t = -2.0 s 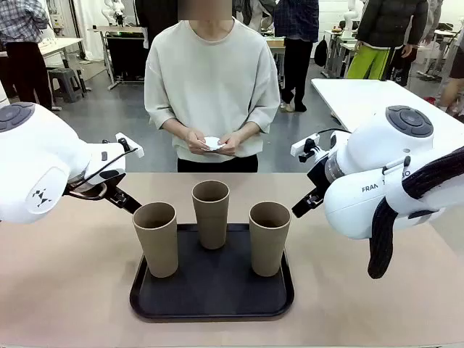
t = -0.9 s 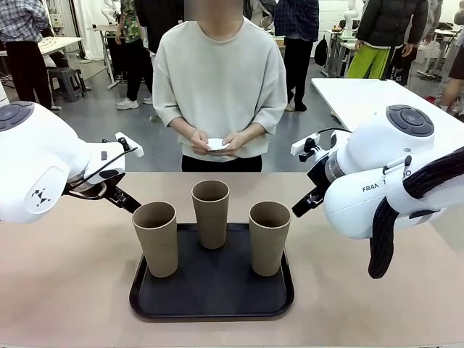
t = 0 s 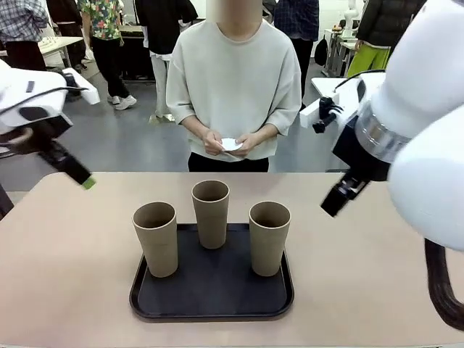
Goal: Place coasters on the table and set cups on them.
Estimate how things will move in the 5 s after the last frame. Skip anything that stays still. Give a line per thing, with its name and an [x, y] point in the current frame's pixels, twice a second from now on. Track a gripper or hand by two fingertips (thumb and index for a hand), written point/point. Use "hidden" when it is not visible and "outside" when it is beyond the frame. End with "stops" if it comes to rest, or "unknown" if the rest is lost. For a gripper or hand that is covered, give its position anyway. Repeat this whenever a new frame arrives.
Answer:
white scalloped coaster: [230, 144] [221, 145] [216, 146] [214, 146] [214, 146] [214, 147] [213, 147] [213, 147] [130, 179] [90, 205] [86, 210]
stack of white coasters: [231, 145] [221, 146] [216, 147] [214, 147] [214, 147] [215, 147] [217, 148] [218, 149] [221, 147] stops
hand on the left: [220, 142]/[224, 150] [212, 143]/[217, 151] [207, 144]/[212, 152] [205, 145]/[209, 153] [205, 145]/[209, 153] [205, 145]/[209, 153] [205, 147]/[208, 153] [204, 148]/[207, 154] [123, 174]/[116, 176] [86, 199]/[76, 196] [104, 195]/[95, 193]
hand on the right: [236, 142]/[233, 152] [227, 144]/[223, 153] [222, 145]/[218, 154] [219, 146]/[216, 154] [219, 146]/[216, 154] [220, 146]/[217, 155] [222, 147]/[219, 155] [224, 147]/[221, 155] [228, 148]/[225, 155] stops
robot's left gripper: [89, 186]/[63, 164] [63, 201]/[39, 178] [73, 201]/[50, 183] [40, 169]/[44, 190] outside outside outside stops
robot's right gripper: [364, 181]/[333, 210] [389, 191]/[355, 224] [377, 203]/[346, 223] [426, 194]/[422, 169] outside outside outside stops

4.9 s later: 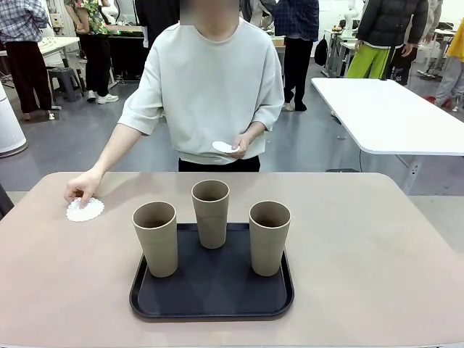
stack of white coasters: [226, 147] [217, 149] [207, 149] [207, 149] [208, 148] [214, 148] [219, 147] [221, 146] [220, 143] stops
hand on the left: [82, 206]/[71, 202] [190, 151]/[189, 159] [200, 148]/[202, 154] [201, 147]/[203, 154] [201, 147]/[204, 154] [205, 146]/[210, 153] [208, 144]/[216, 153] [209, 143]/[219, 152] [209, 141]/[220, 150] stops
hand on the right: [233, 147]/[230, 154] [225, 149]/[220, 155] [212, 147]/[208, 154] [212, 147]/[209, 154] [214, 147]/[210, 154] [219, 146]/[215, 153] [225, 145]/[220, 153] [228, 145]/[223, 152] [227, 143]/[223, 150] stops
robot's left gripper: outside outside outside outside [7, 182]/[3, 170] [57, 212]/[57, 184] [56, 213]/[57, 186] [75, 195]/[83, 171] [81, 189]/[93, 165] [78, 225]/[95, 197] [79, 227]/[96, 199]

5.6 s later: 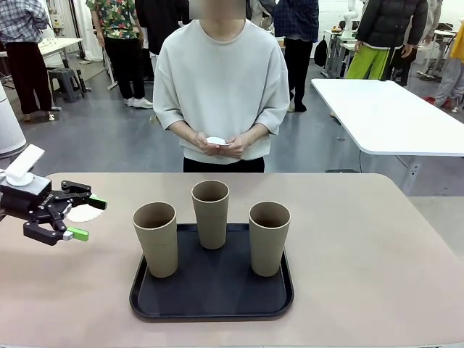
tall beige cup: [157, 239] [157, 239] [157, 239] [157, 239] [157, 239] [157, 239] [157, 239] [160, 239] [162, 239] [164, 239] [142, 217]
robot's left gripper: [89, 236]/[107, 207] [109, 239]/[124, 211] [128, 242]/[142, 216] [133, 250]/[149, 223] [134, 252]/[152, 225] [139, 255]/[157, 227] [147, 259]/[165, 231] [155, 260]/[172, 234] [168, 256]/[177, 241] [166, 257]/[178, 239] [145, 242]/[162, 219]

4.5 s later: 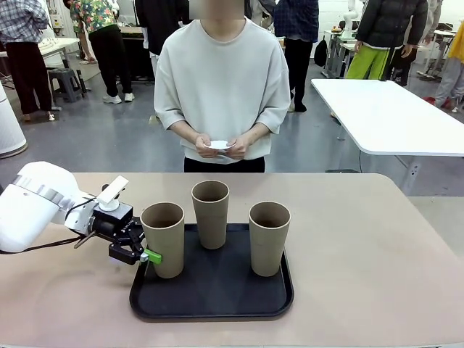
tall beige cup: [164, 239] [142, 217] [107, 168] [100, 160] [79, 157] [52, 154] [42, 154] [46, 156] [59, 163] [67, 171] [69, 178]
robot's left gripper: [166, 257]/[178, 239] [145, 242]/[162, 219] [101, 181]/[118, 158] [102, 184]/[119, 160] [81, 170]/[94, 150] [54, 169]/[65, 153] [47, 169]/[57, 153] [50, 171]/[59, 156] [66, 176]/[75, 163] [69, 184]/[79, 171] [71, 190]/[82, 177]

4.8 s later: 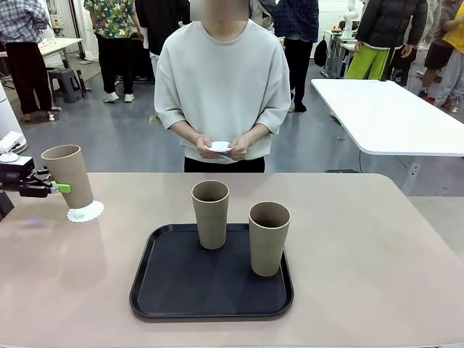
tall beige cup: [69, 175] [70, 181] [72, 184] stops
robot's left gripper: [71, 188]/[81, 174] [72, 194]/[83, 180] [75, 198]/[86, 184] [74, 199]/[86, 185] [72, 202]/[85, 186] [70, 207]/[85, 191] [64, 217]/[79, 199] [41, 206]/[57, 186] outside/[8, 153] outside outside

